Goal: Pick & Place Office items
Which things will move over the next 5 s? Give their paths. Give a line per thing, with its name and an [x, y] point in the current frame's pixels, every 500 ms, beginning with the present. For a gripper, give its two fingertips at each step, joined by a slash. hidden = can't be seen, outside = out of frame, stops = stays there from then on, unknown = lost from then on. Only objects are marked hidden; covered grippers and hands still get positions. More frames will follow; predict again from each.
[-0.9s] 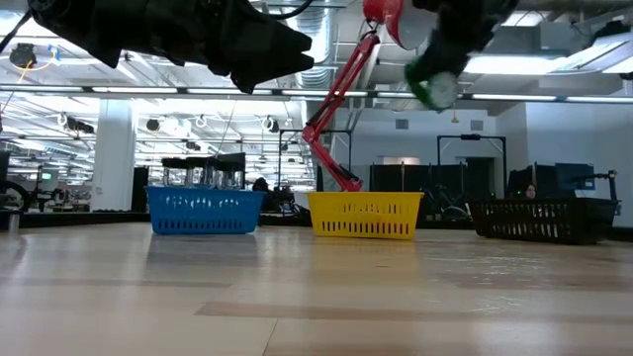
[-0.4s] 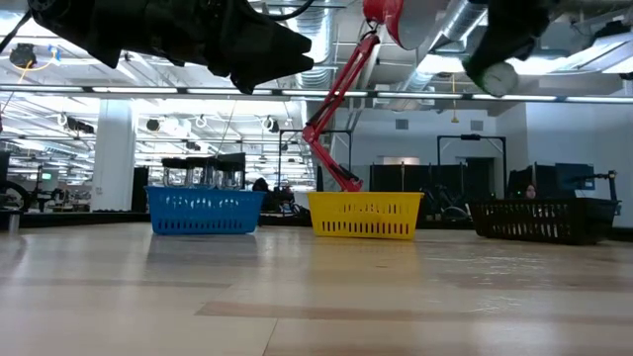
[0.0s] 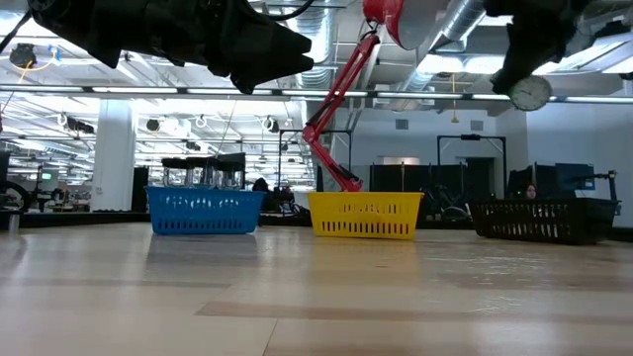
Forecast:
green drink can: [524, 89] [559, 136] [566, 173] [565, 188] [564, 196] [558, 216] [558, 218] [558, 218] [558, 218] [555, 218] [552, 220]
robot's right gripper: [495, 91]/[495, 92] [536, 138]/[537, 139] [539, 173]/[540, 173] [533, 186]/[535, 187] [537, 188]/[539, 189] [536, 190]/[547, 195] [529, 171]/[537, 175] [538, 197]/[545, 196] [574, 222]/[578, 221] [529, 182]/[533, 181] [542, 214]/[546, 211]

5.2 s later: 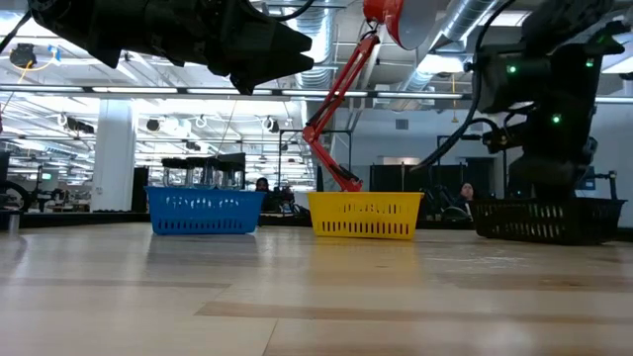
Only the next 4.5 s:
robot's left gripper: [313, 62]/[311, 46] [313, 62]/[311, 46] [311, 51]/[308, 35] [235, 17]/outside [190, 53]/[182, 39] [187, 51]/[180, 36] [186, 49]/[180, 34] [187, 50]/[178, 35] [190, 62]/[181, 45] [190, 61]/[181, 44]
robot's right gripper: [546, 220]/[549, 217] [515, 152]/[517, 151] [499, 104]/[494, 106] [500, 38]/[493, 45] [523, 43]/[515, 49] [530, 51]/[522, 56] [526, 59]/[518, 65] [530, 68]/[520, 74] stops

